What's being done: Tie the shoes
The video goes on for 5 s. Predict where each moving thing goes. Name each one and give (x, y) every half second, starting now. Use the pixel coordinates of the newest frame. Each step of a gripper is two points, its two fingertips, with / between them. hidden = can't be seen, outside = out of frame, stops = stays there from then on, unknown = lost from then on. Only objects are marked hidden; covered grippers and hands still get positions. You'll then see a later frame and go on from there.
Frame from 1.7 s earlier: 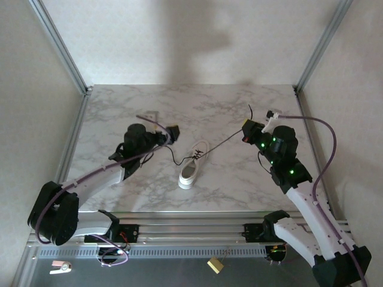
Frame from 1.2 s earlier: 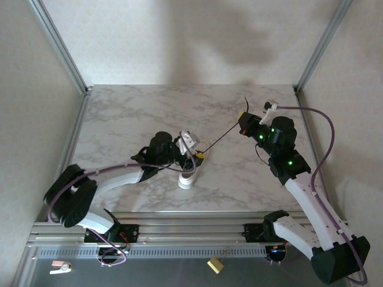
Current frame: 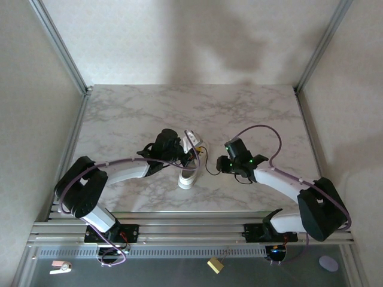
robot's left gripper: (200, 149)/(200, 149) (198, 148)/(198, 149) (196, 150)/(196, 150) (196, 150)/(196, 150) (196, 149)/(197, 149) (183, 133)/(193, 141) (145, 147)/(161, 140) (147, 152)/(155, 142) (150, 156)/(156, 145) (147, 159)/(152, 148) (145, 162)/(150, 152)
robot's right gripper: (220, 164)/(226, 165) (214, 155)/(224, 152) (201, 150)/(207, 145) (197, 149)/(201, 145) (199, 148)/(199, 147) (199, 148)/(199, 148) (195, 152)/(195, 152) stops

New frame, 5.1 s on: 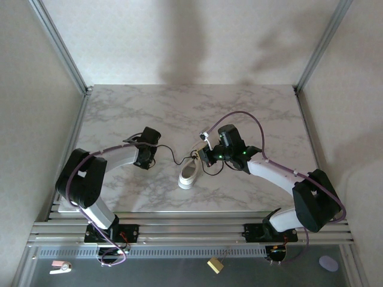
black shoelace: (192, 160) (191, 160) (191, 160) (191, 159) (187, 155) (191, 150) (198, 152) (202, 155) (204, 157) stops
robot's left gripper: (145, 163)/(149, 152) (145, 164)/(147, 155) (145, 163)/(145, 161) (142, 155)/(142, 154) (131, 138)/(131, 137) (161, 120)/(161, 120) (192, 124)/(193, 124) (212, 138)/(213, 139) (182, 128)/(189, 134) (192, 144)/(195, 152) (197, 151)/(199, 156)

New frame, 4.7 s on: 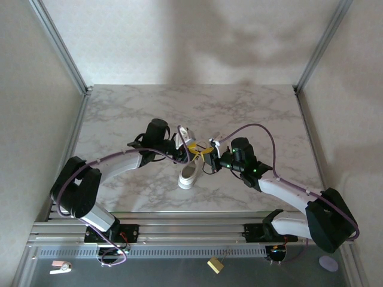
robot's left gripper: (196, 147)/(198, 154) (199, 152)/(200, 156) (200, 155)/(200, 155) (197, 152)/(198, 152) (197, 149)/(197, 150) (197, 150)/(197, 150) (197, 150)/(198, 150) (197, 150)/(198, 151) (196, 146)/(197, 146) stops
robot's right gripper: (202, 153)/(202, 153) (202, 154)/(202, 154) (204, 157)/(204, 157) (226, 144)/(234, 142) (226, 155)/(233, 152) (229, 152)/(236, 148) (230, 155)/(236, 150) (234, 152)/(235, 151) (223, 157)/(223, 157) (213, 165)/(213, 165) (206, 170)/(206, 170)

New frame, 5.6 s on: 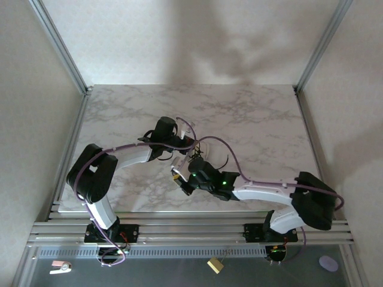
robot's left gripper: (196, 143)/(196, 143) (196, 143)/(196, 143) (196, 145)/(197, 145) (197, 147)/(197, 147) (197, 148)/(197, 148) (196, 148)/(196, 148) (183, 137)/(193, 143) (180, 143)/(187, 142) (188, 150)/(194, 150) (193, 152)/(195, 152) (191, 144)/(191, 144)
robot's right gripper: (175, 177)/(175, 177) (171, 175)/(177, 166) (208, 149)/(215, 146) (201, 146)/(205, 142) (199, 149)/(201, 147) (199, 148)/(199, 148) (201, 151)/(201, 151) (198, 157)/(198, 157) (198, 156)/(198, 156) (199, 155)/(199, 155) (200, 153)/(200, 153)

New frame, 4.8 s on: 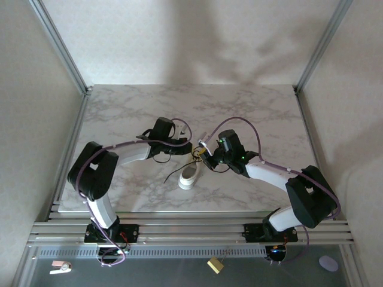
robot's left gripper: (193, 149)/(193, 149) (185, 149)/(185, 149) (181, 150)/(181, 150) (178, 159)/(178, 159) (176, 164)/(180, 163) (159, 172)/(167, 170) (161, 176)/(168, 176) (162, 177)/(167, 178) (166, 173)/(167, 173) (170, 157)/(170, 157) (171, 152)/(174, 152)

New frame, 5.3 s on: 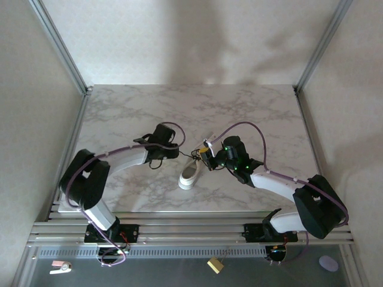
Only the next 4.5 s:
robot's left gripper: (167, 151)/(175, 151) (183, 144)/(192, 143) (192, 147)/(199, 146) (193, 149)/(197, 148) (194, 143)/(195, 143) (190, 149)/(196, 149) (193, 153)/(196, 153) (193, 147)/(194, 147) (186, 152)/(187, 152) (182, 160)/(184, 159)

